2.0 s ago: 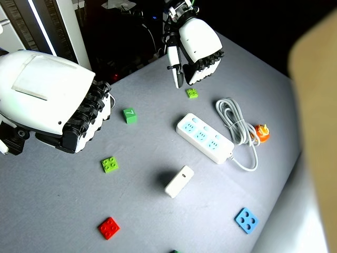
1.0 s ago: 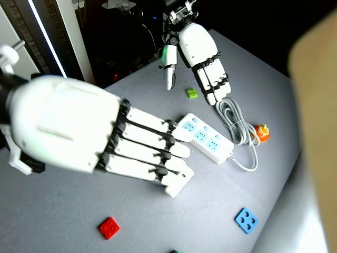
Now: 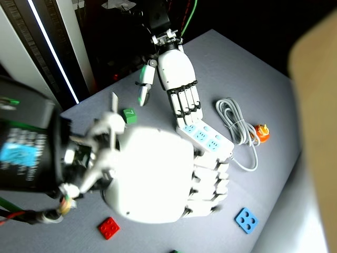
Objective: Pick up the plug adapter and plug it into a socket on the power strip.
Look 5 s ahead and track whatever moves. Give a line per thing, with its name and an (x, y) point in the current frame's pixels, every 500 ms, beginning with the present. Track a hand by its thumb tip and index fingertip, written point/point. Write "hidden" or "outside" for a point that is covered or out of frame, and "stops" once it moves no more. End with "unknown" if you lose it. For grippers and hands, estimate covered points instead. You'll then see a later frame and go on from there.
left robot hand: (180, 157)/(227, 165) (177, 166)/(225, 183) (177, 169)/(221, 188) (177, 172)/(220, 191) (177, 174)/(218, 195) (177, 176)/(216, 197) (176, 176)/(214, 195) (176, 177)/(200, 188) (183, 171)/(200, 177) (200, 157)/(218, 162) (207, 141)/(225, 148)
right robot hand: (142, 105)/(182, 128) (150, 110)/(188, 129) stops

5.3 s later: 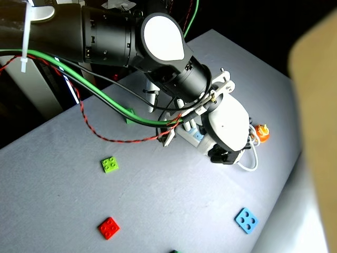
white plug adapter: (211, 140) (215, 139) (216, 144) stops
left robot hand: (212, 131)/(229, 140) (215, 131)/(232, 140) (215, 135)/(232, 144) (216, 134)/(233, 143) (216, 134)/(232, 143) (216, 134)/(232, 143) (216, 134)/(232, 143) (215, 135)/(231, 144) (214, 135)/(231, 144) (213, 134)/(237, 144) (211, 131)/(246, 142)
right robot hand: (150, 112)/(187, 130) (150, 111)/(187, 130) (149, 110)/(187, 127) (148, 109)/(185, 125) stops

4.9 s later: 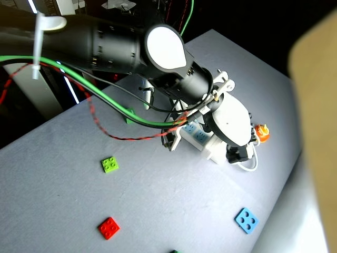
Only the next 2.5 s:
left robot hand: (212, 133)/(243, 144) (208, 123)/(255, 132) (174, 121)/(204, 124) (155, 123)/(178, 125) (141, 125)/(161, 127) (129, 132)/(138, 134)
right robot hand: (146, 109)/(183, 126) (146, 110)/(183, 128) (156, 97)/(194, 119) (163, 93)/(195, 108) (169, 90)/(193, 94) (170, 90)/(185, 92)

